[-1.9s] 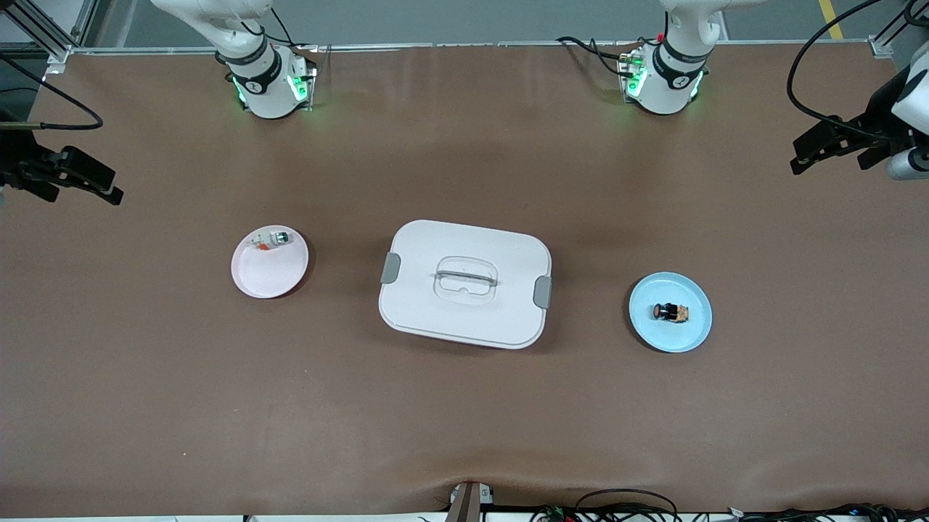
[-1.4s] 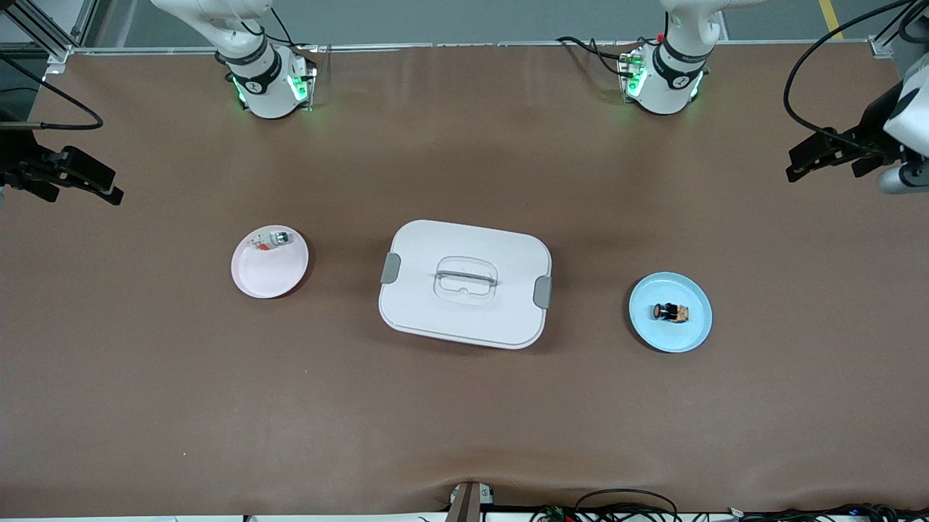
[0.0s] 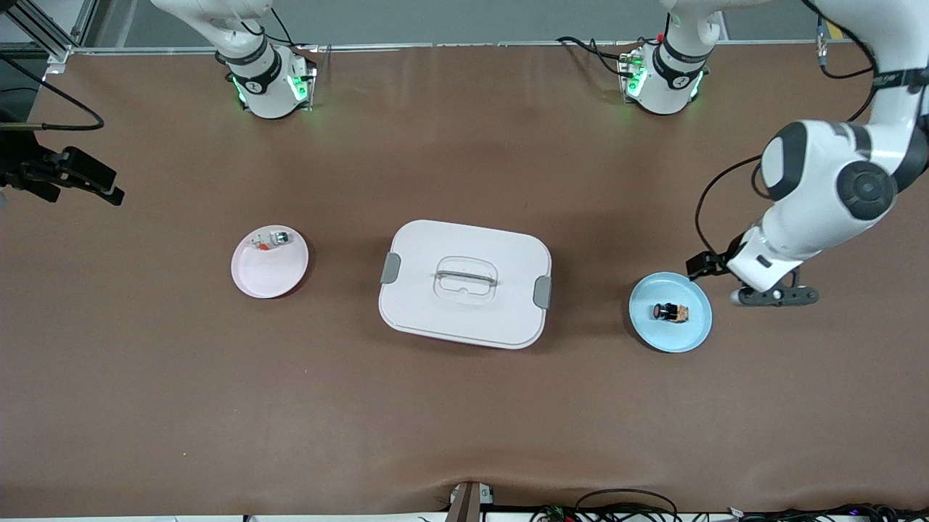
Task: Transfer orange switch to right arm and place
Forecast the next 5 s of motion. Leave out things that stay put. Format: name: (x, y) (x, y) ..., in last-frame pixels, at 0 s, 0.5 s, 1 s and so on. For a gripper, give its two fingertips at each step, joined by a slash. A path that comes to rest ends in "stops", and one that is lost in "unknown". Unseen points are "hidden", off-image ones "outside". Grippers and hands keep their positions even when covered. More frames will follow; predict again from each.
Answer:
orange and black switch: (671, 313) (671, 313) (671, 313) (671, 313) (671, 312) (671, 311) (686, 295) (656, 279) (574, 254) (482, 227) (439, 208)
robot's left gripper: (693, 277)/(738, 277) (671, 303)/(712, 306) (662, 309)/(703, 313) (654, 312)/(692, 316) (653, 313)/(681, 316) (662, 311)/(692, 315) (675, 295)/(708, 297) (645, 287)/(677, 282) (556, 263)/(585, 250) (469, 238)/(489, 213) (433, 225)/(447, 194)
robot's right gripper: (60, 197)/(119, 200) (60, 197)/(119, 200) (60, 197)/(119, 200) (60, 197)/(119, 200) (60, 197)/(119, 200) (60, 197)/(119, 200) (61, 197)/(120, 200) (71, 200)/(128, 202) (98, 218)/(151, 221) (149, 229)/(194, 228) (259, 250)/(292, 247)

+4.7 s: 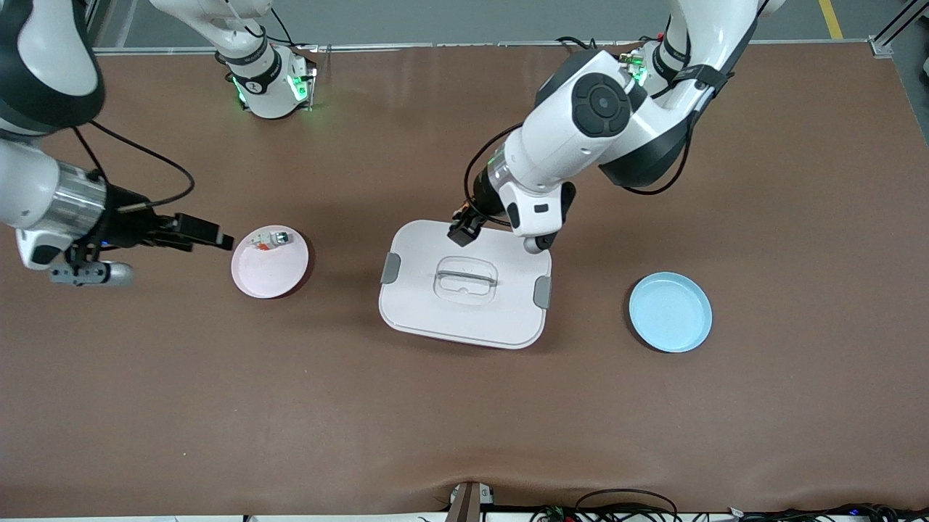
orange and black switch: (460, 223) (425, 199) (416, 190) (414, 187) (414, 186) (415, 185) (415, 184) (414, 183) (416, 185) (413, 201) (388, 220)
robot's left gripper: (453, 236)/(470, 207) (418, 216)/(430, 184) (406, 207)/(416, 174) (406, 208)/(415, 174) (408, 209)/(416, 175) (409, 210)/(417, 176) (409, 210)/(418, 176) (411, 211)/(419, 177) (414, 219)/(424, 175) (449, 233)/(459, 186) (518, 248)/(545, 208)
robot's right gripper: (194, 246)/(231, 244) (293, 243)/(323, 238) (343, 222)/(367, 218) (378, 201)/(404, 191) (392, 193)/(420, 181) (392, 193)/(420, 181) (405, 189)/(431, 177) (423, 185)/(433, 181) (425, 186)/(435, 182) (421, 197)/(432, 190) (387, 212)/(398, 201)

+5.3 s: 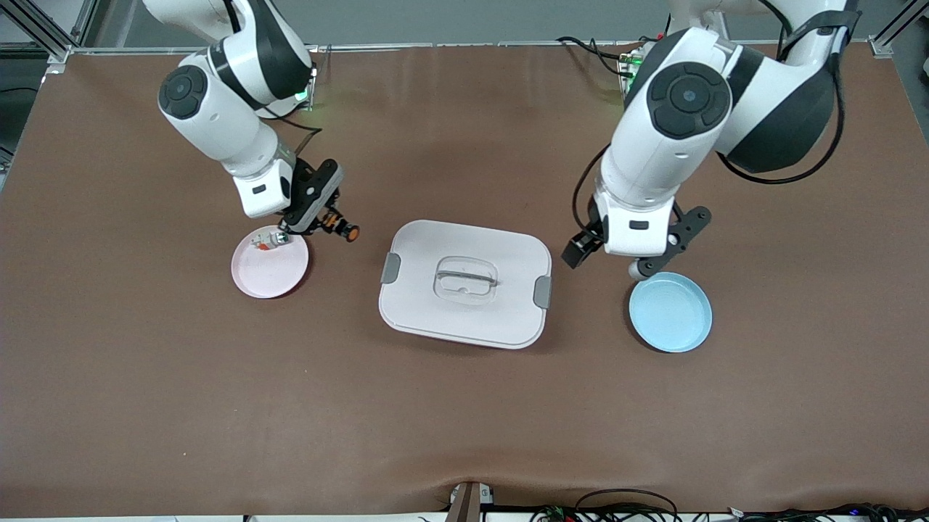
orange and black switch: (343, 229) (300, 242) (269, 253) (264, 256) (270, 258) (278, 263) stops
robot's left gripper: (575, 259)/(613, 225) (650, 249)/(699, 221) (713, 245)/(772, 230) (762, 245)/(824, 231) (776, 228)/(839, 221) (787, 200)/(849, 197) (787, 197)/(849, 193) (786, 194)/(847, 190) stops
robot's right gripper: (328, 230)/(337, 217) (279, 249)/(284, 235) (253, 263)/(255, 250) (250, 264)/(252, 252) (256, 265)/(258, 253) (268, 271)/(269, 259) (269, 277)/(272, 263) (267, 288)/(273, 254) (263, 288)/(265, 249) (233, 281)/(244, 239) (166, 256)/(197, 220)

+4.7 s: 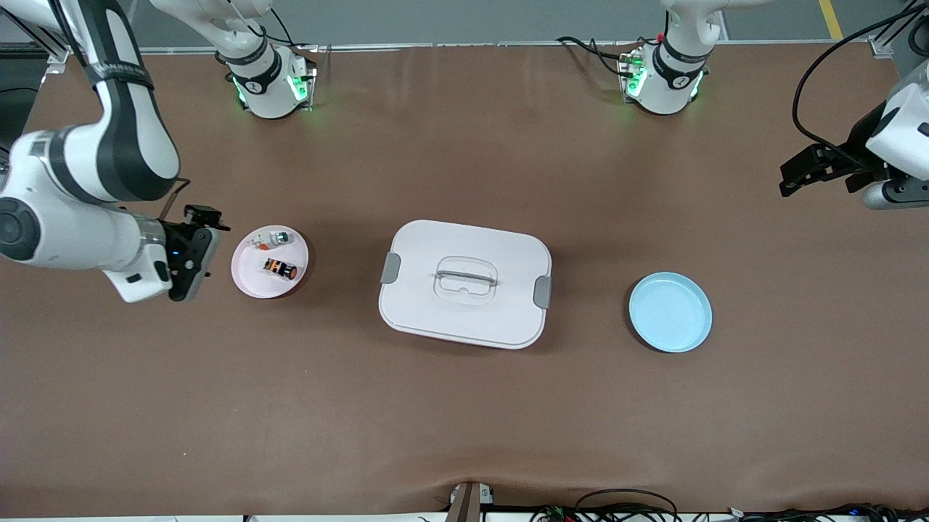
robot's right gripper: (206, 271)/(225, 229) (144, 245)/(182, 214) (105, 208)/(154, 190) (88, 199)/(143, 192) (61, 191)/(119, 194) (57, 179)/(115, 184) (54, 176)/(112, 182) (60, 175)/(118, 178) (55, 177)/(115, 180) (61, 185)/(121, 187) (74, 186)/(132, 187)

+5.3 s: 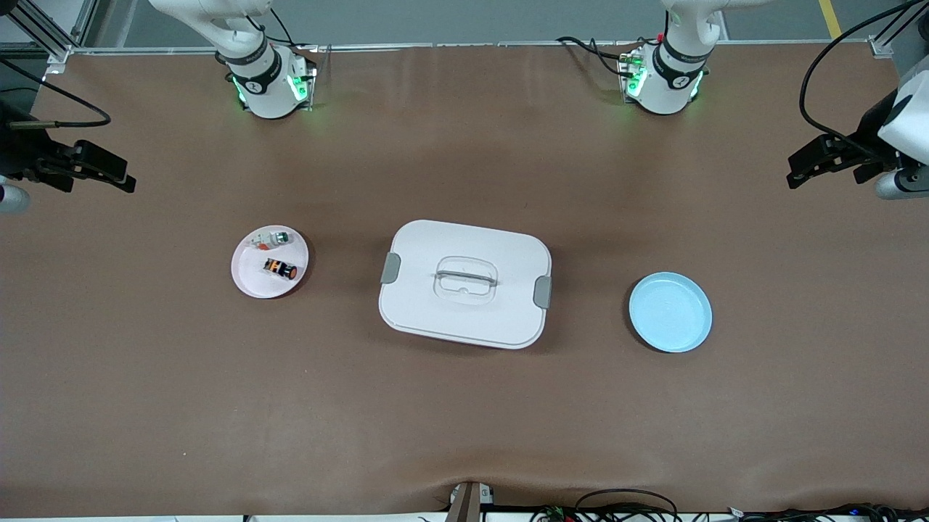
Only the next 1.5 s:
robot's right gripper: (74, 186)/(132, 187) (61, 195)/(119, 197) (59, 197)/(117, 198) (51, 197)/(111, 200)

